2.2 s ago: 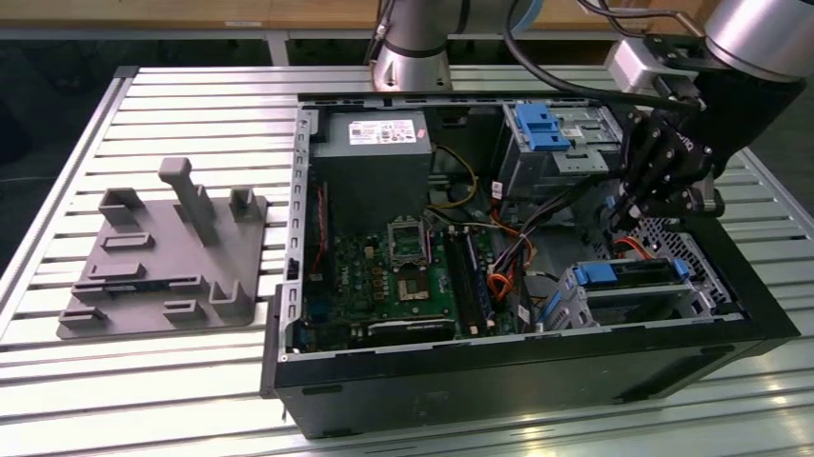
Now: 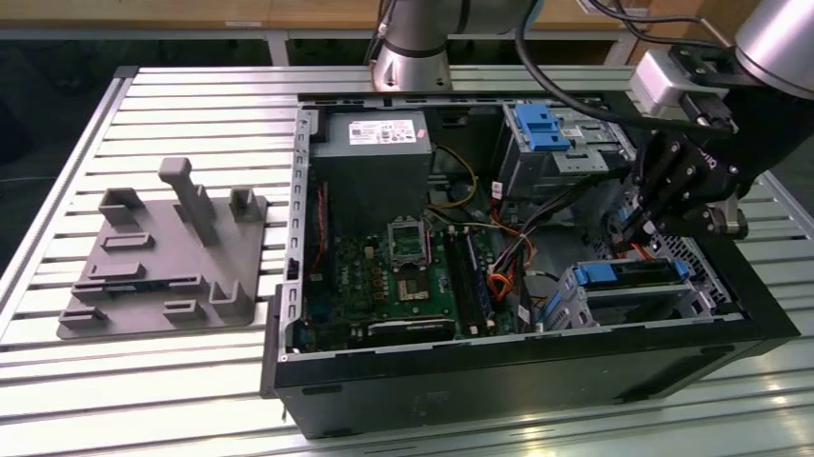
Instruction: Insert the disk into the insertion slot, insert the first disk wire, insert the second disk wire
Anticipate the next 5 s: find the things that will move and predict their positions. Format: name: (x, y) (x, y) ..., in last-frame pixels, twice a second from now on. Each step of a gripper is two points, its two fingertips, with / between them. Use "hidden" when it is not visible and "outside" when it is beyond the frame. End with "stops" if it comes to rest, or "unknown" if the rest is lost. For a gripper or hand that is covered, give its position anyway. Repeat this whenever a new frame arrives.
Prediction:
gripper: (629, 236)/(631, 239) (633, 243)/(635, 246) (634, 244)/(636, 248) (634, 245)/(636, 249) (636, 248)/(638, 252) (637, 251)/(639, 254) stops

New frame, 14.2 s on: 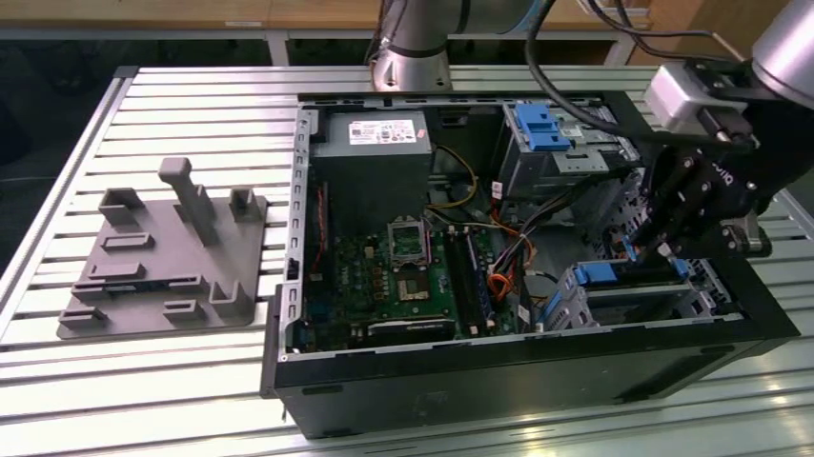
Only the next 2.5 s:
gripper: (636, 248)/(644, 264) (647, 229)/(655, 245) (656, 213)/(665, 228) (657, 208)/(666, 223) (660, 213)/(664, 219) (662, 215)/(662, 216)

